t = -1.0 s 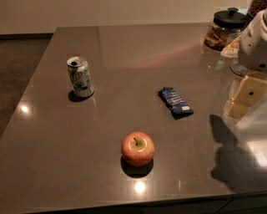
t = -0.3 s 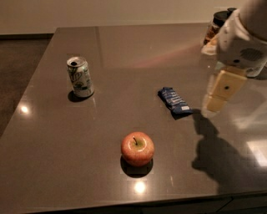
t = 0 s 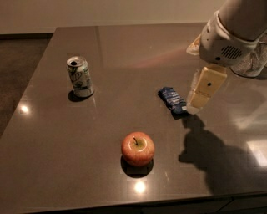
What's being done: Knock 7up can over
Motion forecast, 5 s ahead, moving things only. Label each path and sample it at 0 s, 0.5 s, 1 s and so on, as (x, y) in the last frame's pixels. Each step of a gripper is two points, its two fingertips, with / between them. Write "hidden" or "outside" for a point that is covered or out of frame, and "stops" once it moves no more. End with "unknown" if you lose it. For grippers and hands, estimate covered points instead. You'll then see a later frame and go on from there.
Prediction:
7up can: (81, 77) (81, 77) (81, 77) (81, 77) (81, 77) (81, 77) (81, 75) (83, 72) (84, 68) (103, 61) (122, 60)
robot gripper: (191, 112)/(188, 51) (157, 108)/(158, 55) (126, 98)/(133, 53) (101, 89)/(113, 51) (84, 89)/(100, 54) (68, 89)/(86, 57) (64, 84)/(80, 58) (66, 78)/(79, 58) (68, 71)/(77, 57) (88, 67)/(93, 53) (108, 69)/(110, 53)

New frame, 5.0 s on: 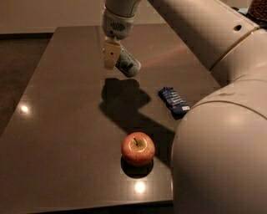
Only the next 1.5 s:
7up can: (122, 60) (131, 66) (128, 74) (124, 79)
robot gripper: (108, 69)/(110, 53) (118, 76)/(119, 60) (122, 87)/(121, 68) (123, 96)/(121, 74)

